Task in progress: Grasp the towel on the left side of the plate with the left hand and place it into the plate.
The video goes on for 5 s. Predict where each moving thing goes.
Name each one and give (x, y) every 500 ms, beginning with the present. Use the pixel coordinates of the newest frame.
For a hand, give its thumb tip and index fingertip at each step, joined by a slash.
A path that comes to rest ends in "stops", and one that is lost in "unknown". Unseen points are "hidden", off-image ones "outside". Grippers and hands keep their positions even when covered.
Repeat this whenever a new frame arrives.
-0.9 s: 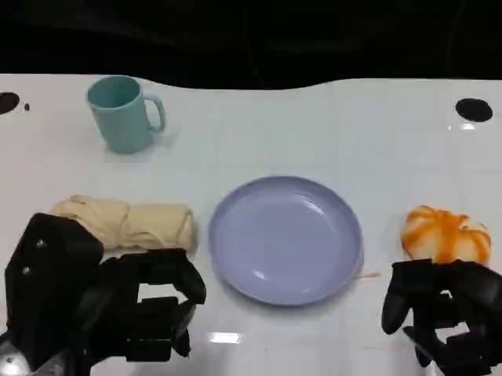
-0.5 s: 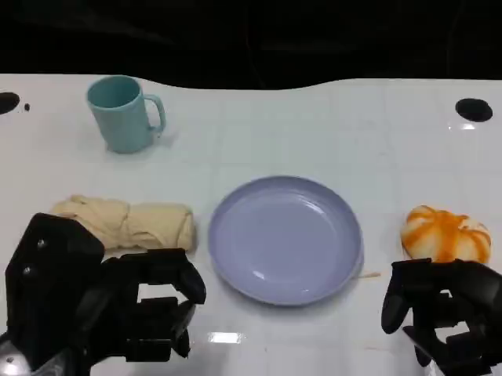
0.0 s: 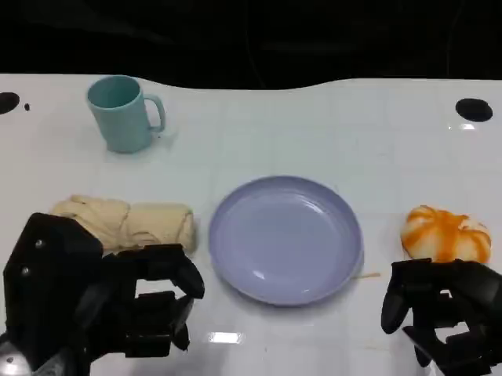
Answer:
rolled beige towel: (121, 226) (121, 226) (121, 226) (121, 226) (121, 226) (119, 225) (118, 229) (136, 206) (207, 183) (256, 211) (270, 239)
left robot hand: (192, 298)/(199, 297) (195, 289)/(215, 248) (173, 290)/(188, 199) (136, 255)/(157, 171) (125, 243)/(154, 186) (123, 243)/(154, 201) (127, 245)/(152, 207) (158, 226)/(174, 176) (219, 211)/(237, 163) (258, 238)/(287, 185) (255, 255)/(304, 183)

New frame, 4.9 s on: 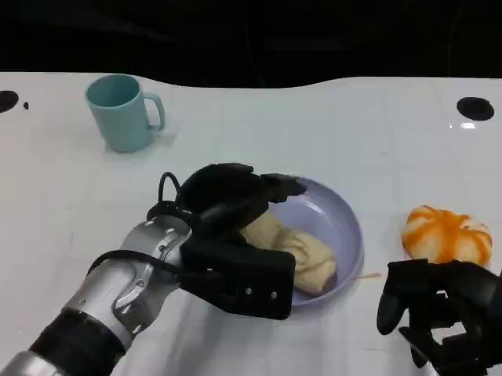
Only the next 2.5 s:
rolled beige towel: (269, 241) (275, 228) stops
left robot hand: (256, 255)/(306, 188) (253, 252)/(296, 164) (248, 270)/(273, 197) (218, 286)/(238, 256) (194, 299)/(208, 302) (191, 298)/(200, 298)

